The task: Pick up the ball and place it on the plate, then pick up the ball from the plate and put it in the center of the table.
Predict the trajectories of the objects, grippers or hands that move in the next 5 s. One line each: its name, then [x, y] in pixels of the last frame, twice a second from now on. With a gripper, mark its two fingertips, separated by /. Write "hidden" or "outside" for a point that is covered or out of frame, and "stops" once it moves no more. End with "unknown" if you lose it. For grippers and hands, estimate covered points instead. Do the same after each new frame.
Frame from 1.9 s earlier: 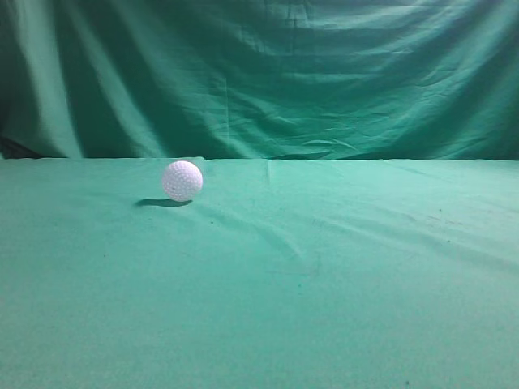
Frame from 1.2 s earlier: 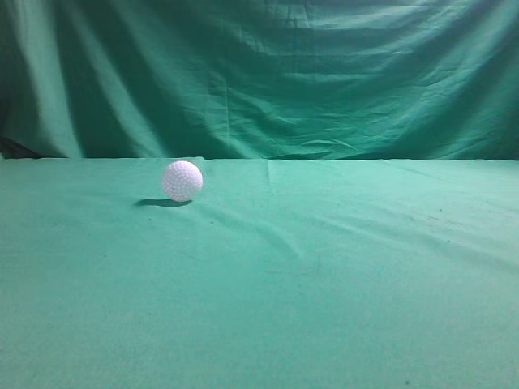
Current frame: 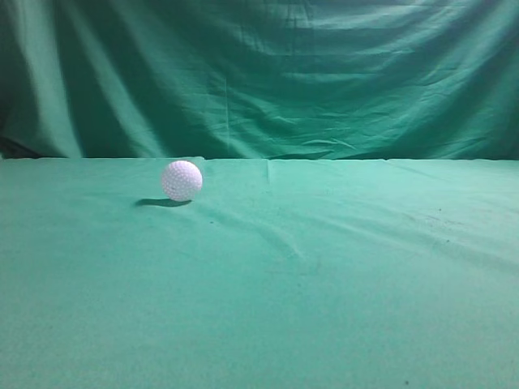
white dimpled ball: [182, 181] [182, 181] [182, 181] [182, 181] [182, 181] [182, 181] [178, 179] [154, 136] hidden hidden hidden
left gripper: outside outside outside [62, 69]/[81, 60] [148, 126]/[172, 125] [150, 166]/[211, 169] [159, 182]/[200, 187] [139, 148]/[176, 151] [44, 80]/[65, 80] outside outside

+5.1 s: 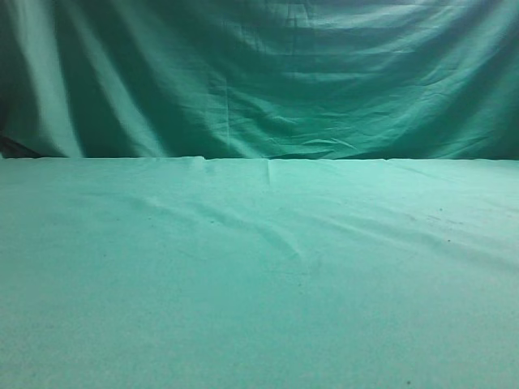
white dimpled ball: hidden hidden hidden hidden hidden [29, 185] [167, 193] [254, 203] [265, 208] [258, 208] [252, 208]

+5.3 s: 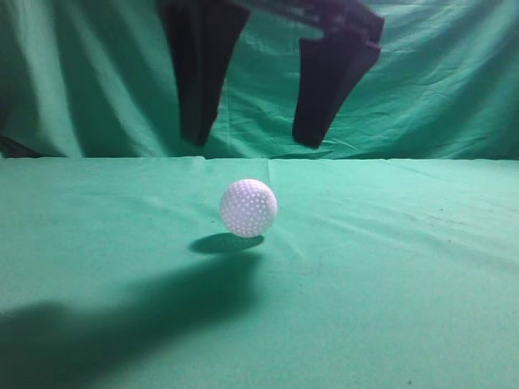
white dimpled ball: [248, 208] [249, 208] [251, 208] [235, 171] [200, 173] [173, 177] [170, 181] stops
right gripper: [195, 142]/[306, 143] [195, 189]/[291, 184] [211, 218]/[283, 211] [205, 195]/[261, 189] [173, 195]/[224, 188] [149, 198]/[195, 189] outside outside outside outside outside

